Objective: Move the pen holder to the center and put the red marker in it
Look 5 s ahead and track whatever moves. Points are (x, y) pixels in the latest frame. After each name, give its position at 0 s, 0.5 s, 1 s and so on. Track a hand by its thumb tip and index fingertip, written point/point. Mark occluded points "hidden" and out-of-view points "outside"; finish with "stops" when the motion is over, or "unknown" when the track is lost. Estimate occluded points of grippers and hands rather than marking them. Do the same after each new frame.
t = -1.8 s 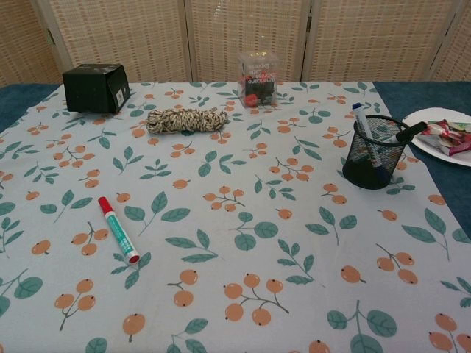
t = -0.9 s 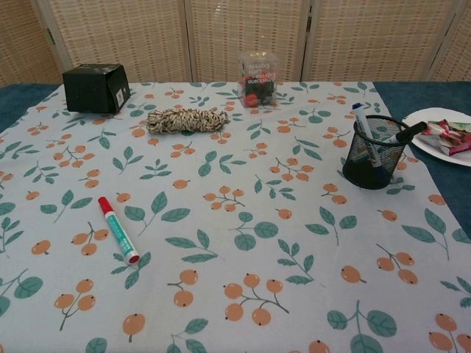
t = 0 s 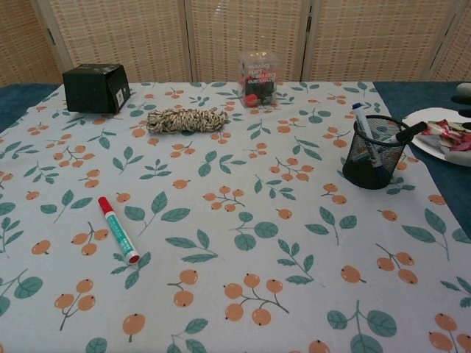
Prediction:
black mesh pen holder: (375, 152) (375, 152) (375, 152) (372, 148) (344, 147) (278, 164) (226, 175) (214, 178) (205, 180) stops
blue-capped white marker: (369, 142) (369, 142) (369, 142) (368, 137) (342, 133) (273, 148) (222, 161) (207, 167) (195, 171) stops
black-capped marker: (389, 143) (389, 143) (389, 143) (387, 139) (364, 136) (296, 149) (237, 164) (224, 168) (213, 171) stops
right robot hand: (446, 157)/(458, 88) (400, 156)/(410, 95) (371, 158)/(379, 109) (363, 153)/(371, 113) (337, 152)/(345, 111) (268, 170)/(278, 127) (212, 182)/(224, 140) (212, 182)/(223, 121) (228, 176)/(235, 95) (431, 121)/(429, 44) outside

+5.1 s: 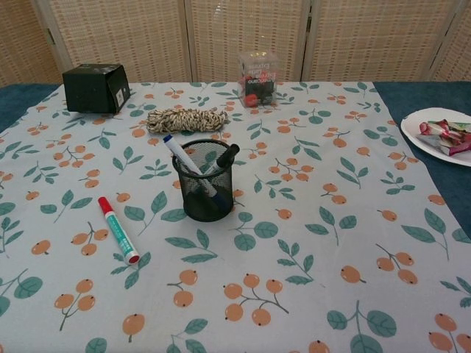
red marker: (119, 230) (119, 230) (119, 230) (119, 230) (119, 230) (119, 230) (119, 230) (114, 233) (105, 229) (88, 163) (140, 108)
left robot hand: outside (0, 202)/(0, 176) (38, 227)/(56, 202) (57, 239)/(76, 224) (76, 224)/(93, 209) (94, 235)/(111, 220) (108, 239)/(125, 228) (112, 242)/(124, 233) (107, 242)/(116, 230) (100, 179)/(101, 158) (156, 122)/(150, 105)

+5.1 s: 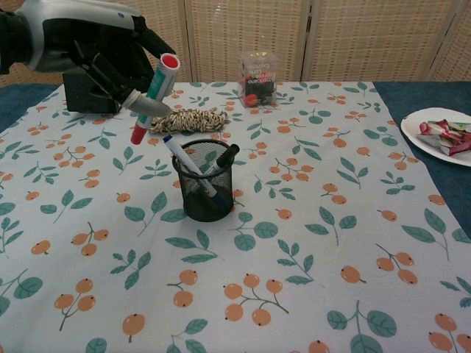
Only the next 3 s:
red marker: (155, 99) (214, 85) (213, 110) (213, 128) (206, 179) stops
left robot hand: (170, 112)/(163, 96) (230, 91)/(218, 71) (229, 114)/(216, 93) (225, 131)/(220, 111) (185, 112)/(198, 54) (16, 96)/(59, 0) outside

